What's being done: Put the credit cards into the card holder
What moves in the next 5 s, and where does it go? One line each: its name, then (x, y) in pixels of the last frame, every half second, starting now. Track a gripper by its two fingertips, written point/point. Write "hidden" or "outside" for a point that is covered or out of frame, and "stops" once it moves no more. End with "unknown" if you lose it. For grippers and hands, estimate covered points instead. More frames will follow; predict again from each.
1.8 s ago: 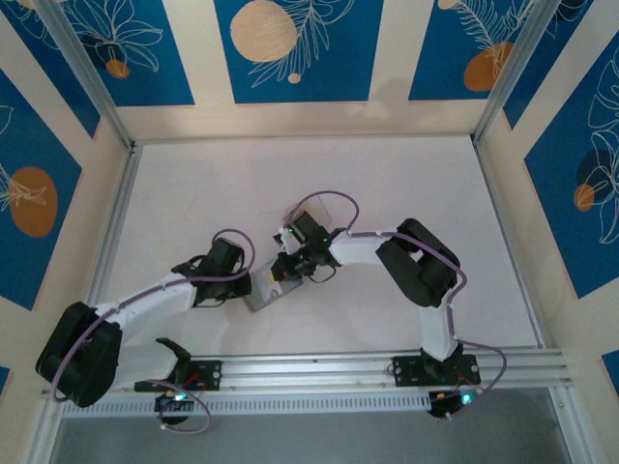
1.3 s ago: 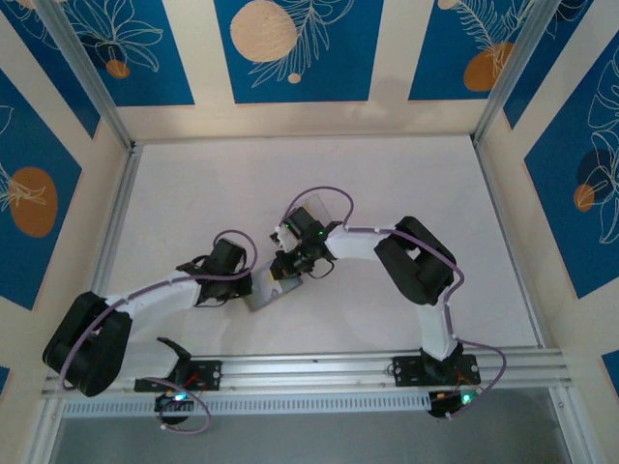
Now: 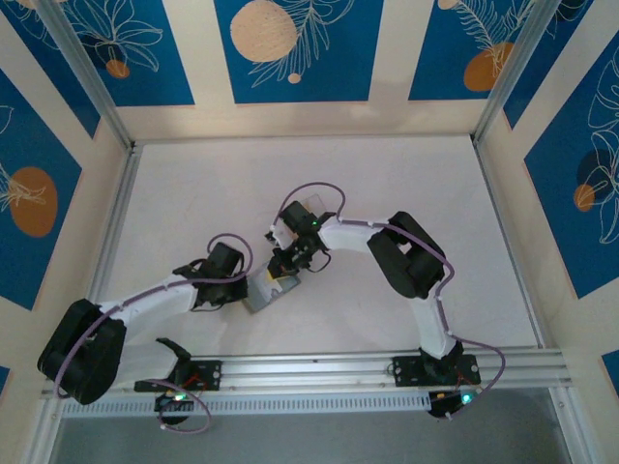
robot's right gripper: (271, 279)/(271, 279) (271, 281)/(272, 280) (266, 285)/(266, 285) (265, 287)/(266, 287) (260, 290)/(260, 291) (256, 293)/(265, 292) (268, 286)/(268, 285) (265, 294)/(266, 293) (254, 293)/(254, 293) (275, 283)/(276, 282) (278, 283)/(279, 283)

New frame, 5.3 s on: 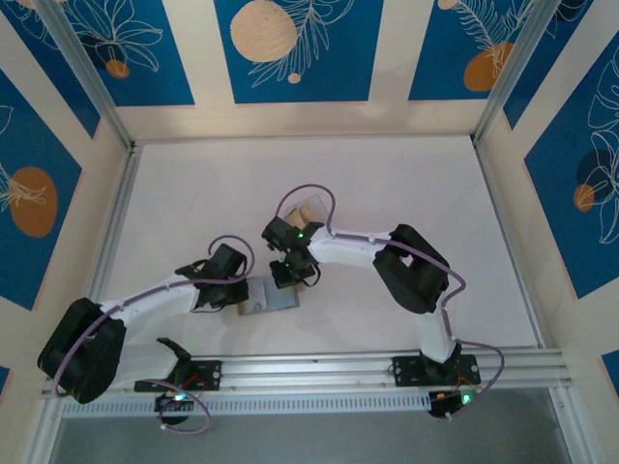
robot's left gripper: (239, 294)/(240, 294) (239, 294)/(240, 294) (239, 293)/(241, 293) (231, 291)/(236, 291) (233, 296)/(236, 296) (234, 296)/(237, 296) (233, 295)/(242, 295) (239, 291)/(249, 290) (241, 289)/(253, 289) (243, 299)/(255, 300) (237, 298)/(248, 299)
robot's right gripper: (285, 282)/(285, 282) (278, 286)/(279, 286) (259, 290)/(260, 290) (258, 286)/(259, 286) (284, 277)/(285, 277) (274, 285)/(275, 285) (260, 289)/(262, 289) (254, 287)/(260, 287) stops

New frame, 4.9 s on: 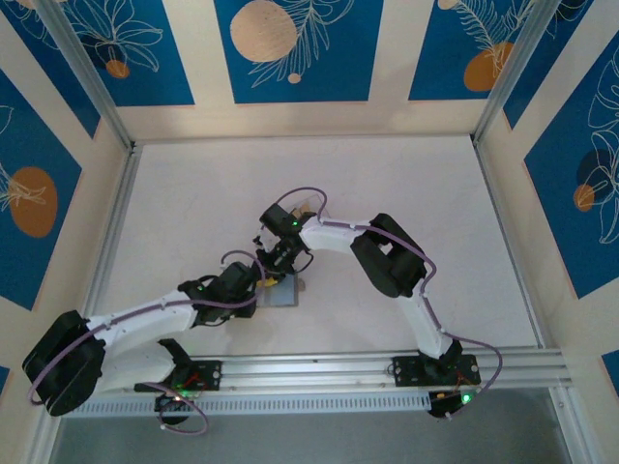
open card holder with blue sleeves: (268, 289) (269, 288) (269, 287) (268, 288) (270, 287) (276, 284) stops
robot's left gripper: (238, 301)/(250, 302) (234, 297)/(245, 297) (234, 297)/(245, 296) (231, 287)/(242, 287) (249, 279)/(252, 280) (252, 278)/(254, 278) stops
robot's right gripper: (254, 284)/(260, 285) (256, 283)/(262, 283) (254, 267)/(261, 267) (280, 293)/(281, 293) (285, 292)/(285, 292) (293, 284)/(296, 284) (312, 202)/(322, 201) (311, 212)/(320, 210) (305, 213)/(314, 211) (302, 215)/(309, 213) (296, 218)/(303, 216)

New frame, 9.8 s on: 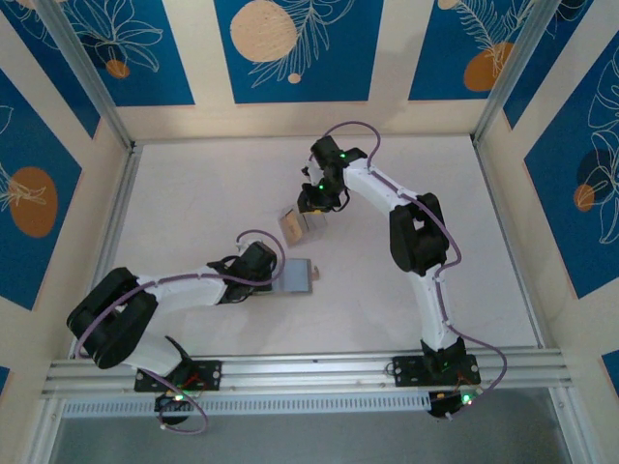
gold credit card: (305, 218) (306, 218) (304, 219) (304, 219) (306, 218) (305, 218) (303, 217) (298, 227) (291, 246) (285, 257) (280, 264)
robot's left gripper: (259, 275)/(260, 275) (259, 275)/(260, 275) (259, 275)/(260, 275) (259, 275)/(260, 275) (260, 275)/(260, 275) (260, 275)/(260, 275) (259, 279)/(260, 279) (255, 285)/(257, 285) (254, 283)/(256, 283) (252, 286)/(253, 286) (252, 287)/(252, 287)
robot's right gripper: (303, 212)/(309, 212) (306, 212)/(311, 212) (303, 215)/(307, 214) (303, 215)/(307, 214) (307, 219)/(311, 219) (307, 221)/(307, 221) (308, 212)/(309, 212) (297, 221)/(298, 221) (290, 245)/(291, 245) (282, 263)/(282, 263) (280, 265)/(280, 265)

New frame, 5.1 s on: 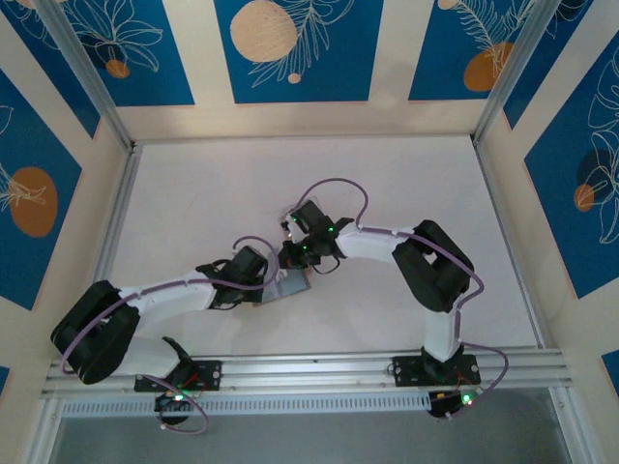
robot's left gripper: (252, 287)/(252, 287) (252, 287)/(252, 287) (252, 287)/(252, 287) (252, 287)/(252, 287) (259, 274)/(260, 274) (257, 280)/(258, 280) stops

